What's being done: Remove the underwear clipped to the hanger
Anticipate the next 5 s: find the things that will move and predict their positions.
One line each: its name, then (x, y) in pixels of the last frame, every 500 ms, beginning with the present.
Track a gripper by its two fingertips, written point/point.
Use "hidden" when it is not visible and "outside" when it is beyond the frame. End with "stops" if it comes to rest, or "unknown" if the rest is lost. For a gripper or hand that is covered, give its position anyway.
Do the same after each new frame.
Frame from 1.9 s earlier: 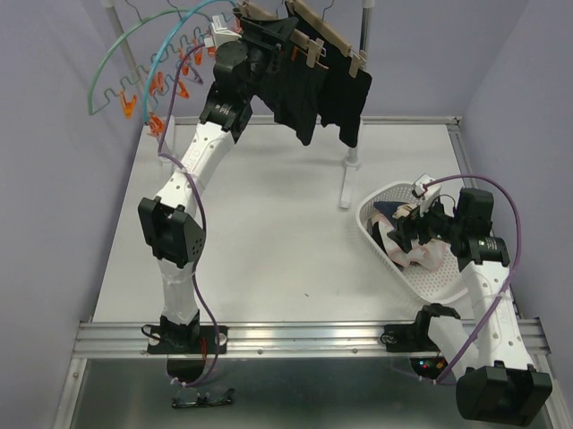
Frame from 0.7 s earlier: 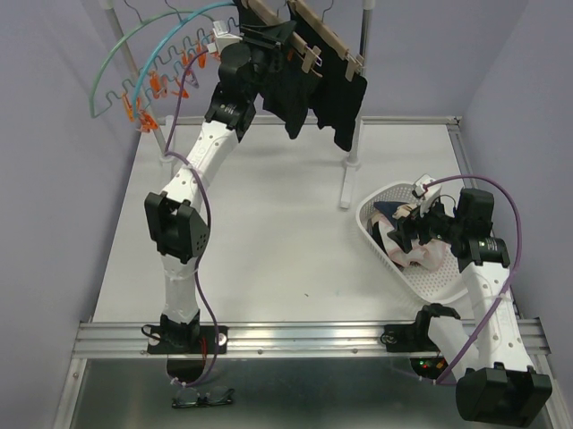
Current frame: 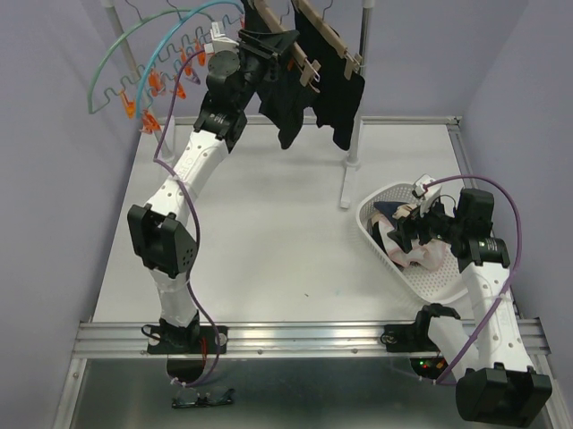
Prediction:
wooden clip hanger: (285, 34) (277, 70) (265, 159) (284, 186) (303, 211) (311, 211) (320, 210) (324, 210) (320, 203) (304, 182) (308, 175)
black striped underwear: (281, 77) (273, 103) (255, 170) (273, 196) (289, 219) (298, 220) (306, 221) (304, 236) (308, 244) (307, 247) (313, 248)
robot's left gripper: (295, 41)/(296, 32) (290, 79)/(292, 71) (275, 171)/(279, 168) (281, 208)/(287, 210) (303, 226)/(310, 228) (317, 227)/(325, 229) (325, 227)/(333, 229) (325, 227)/(333, 230) (324, 222)/(332, 225) (310, 196)/(317, 195) (316, 185)/(323, 182)
robot's right gripper: (387, 233)/(410, 212) (388, 233)/(410, 211) (383, 239)/(403, 214) (359, 193)/(371, 172) (333, 156)/(350, 149) (328, 156)/(349, 158) (329, 162)/(341, 164) (331, 161)/(337, 162) (339, 162)/(361, 155) (349, 219)/(358, 197) (338, 222)/(346, 208)

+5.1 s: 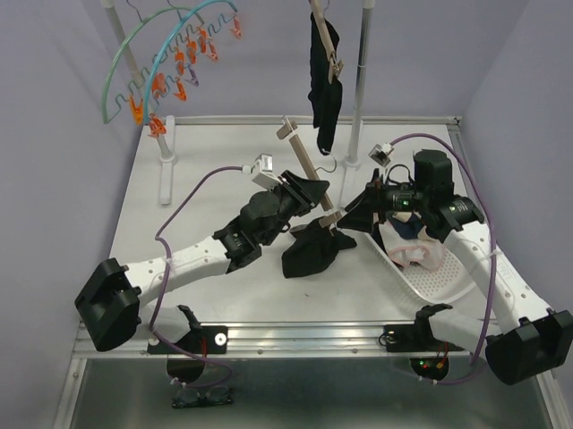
wooden clip hanger: (310, 174) (312, 171) (314, 167) (306, 164) (277, 146) (275, 104) (289, 69) (303, 34) (299, 21) (291, 17) (282, 14)
robot's left gripper: (320, 185)/(327, 181) (329, 179)/(335, 176) (328, 180)/(334, 177) (321, 180)/(327, 177) (287, 164)/(291, 161) (293, 116)/(295, 112) (315, 70)/(314, 63) (319, 43)/(316, 35) (310, 33)/(306, 24) (300, 26)/(295, 17) (288, 17)/(281, 7)
robot's right gripper: (336, 223)/(344, 209) (333, 219)/(343, 208) (337, 212)/(340, 210) (344, 215)/(357, 195) (368, 214)/(390, 194) (376, 232)/(399, 214) (382, 230)/(407, 211) stops

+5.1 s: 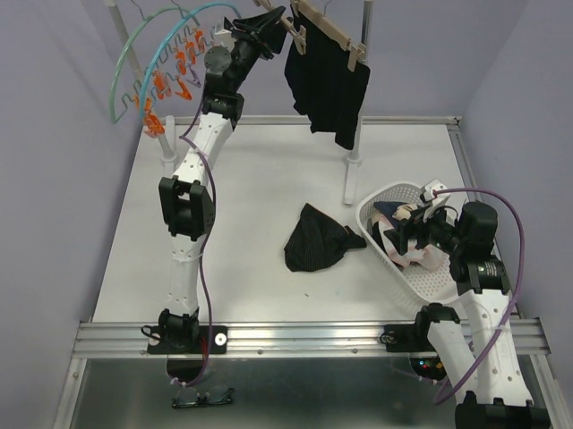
wooden clip hanger: (280, 13) (271, 18) (261, 27) stops
black striped underwear: (319, 240) (319, 240) (319, 240) (319, 240) (319, 240) (319, 240) (319, 240) (319, 240) (334, 230) (386, 196) (409, 229)
plain black underwear: (328, 80) (329, 68) (329, 79) (329, 75) (326, 79) (324, 79) (321, 80) (321, 78) (319, 76) stops
robot's left gripper: (287, 16)/(280, 7) (288, 24)/(280, 9) (279, 39)/(270, 12) (265, 59)/(268, 34) (211, 120)/(233, 111) (183, 182)/(215, 185) (178, 202)/(210, 202) stops
robot's right gripper: (384, 230)/(409, 212) (384, 230)/(409, 212) (385, 230)/(411, 211) (385, 231)/(410, 212) (378, 240)/(398, 214) (360, 248)/(367, 222) (326, 260)/(329, 231) (324, 257)/(329, 237) (330, 230)/(330, 228) (406, 200)/(407, 198) (423, 232)/(425, 230)

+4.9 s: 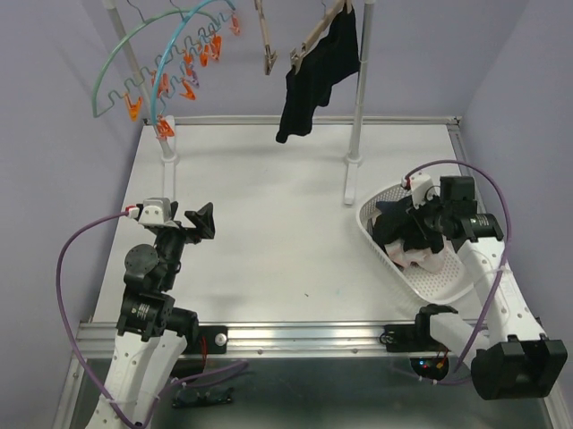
black striped underwear: (406, 226) (415, 238) stops
plain black underwear: (319, 72) (319, 70) (317, 72) (318, 72) (317, 72) (318, 72) (319, 72) (321, 71) (325, 70) (329, 68) (321, 71)
robot's left gripper: (177, 202)/(210, 202) (177, 202)/(210, 202) (177, 202)/(209, 202) (194, 192)/(225, 199) (225, 103)/(248, 112) (270, 92)/(292, 101) (274, 103)/(297, 111) (286, 93)/(310, 103) (277, 80)/(303, 88) (262, 94)/(289, 104) (265, 86)/(290, 99)
robot's right gripper: (418, 225)/(420, 223) (420, 247)/(439, 236) (420, 222)/(449, 204) (382, 243)/(396, 223) stops

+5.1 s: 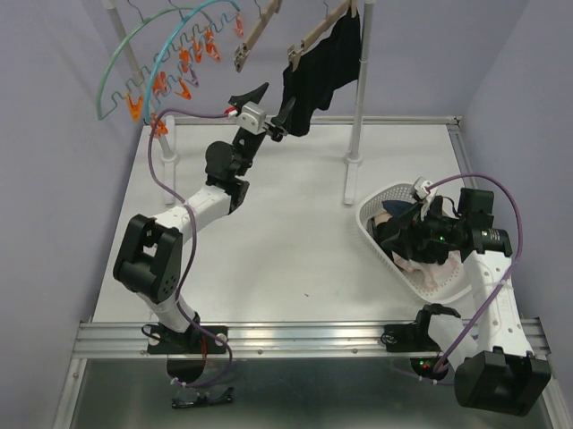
robot's left gripper: (267, 83)/(293, 96) (287, 69)/(312, 82) (288, 56)/(314, 67) (293, 42)/(316, 51) (303, 46)/(312, 49) (307, 41)/(315, 45) (303, 31)/(312, 35) (301, 30)/(310, 35) (301, 51)/(309, 55) (296, 49)/(311, 56) (297, 54)/(315, 62)

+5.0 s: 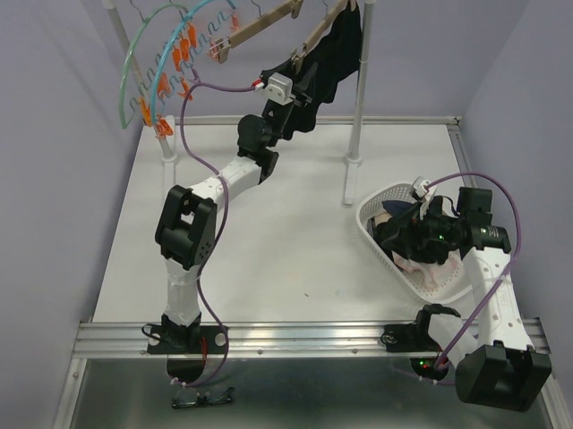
wooden clip hanger: (323, 28) (323, 27) (323, 23) (320, 20) (318, 17) (314, 23) (304, 49) (288, 97) (281, 165) (292, 210) (297, 224)
plain black underwear: (321, 72) (321, 70) (320, 68) (317, 66) (314, 65) (309, 71) (298, 95) (281, 140) (274, 207) (273, 239) (278, 253)
robot's left gripper: (297, 54)/(315, 62) (300, 44)/(319, 52) (303, 36)/(310, 39) (302, 36)/(309, 39) (300, 25)/(307, 28) (295, 33)/(302, 36) (287, 51)/(294, 54) (262, 100)/(269, 104) (241, 173)/(246, 180) (267, 207)/(270, 215) (271, 219)/(273, 227)
robot's right gripper: (381, 242)/(397, 220) (381, 242)/(397, 220) (381, 242)/(397, 220) (381, 242)/(397, 220) (381, 242)/(397, 220) (381, 242)/(397, 220) (382, 242)/(397, 220) (380, 248)/(395, 224) (386, 221)/(393, 188) (366, 227)/(364, 189) (347, 241)/(342, 207)

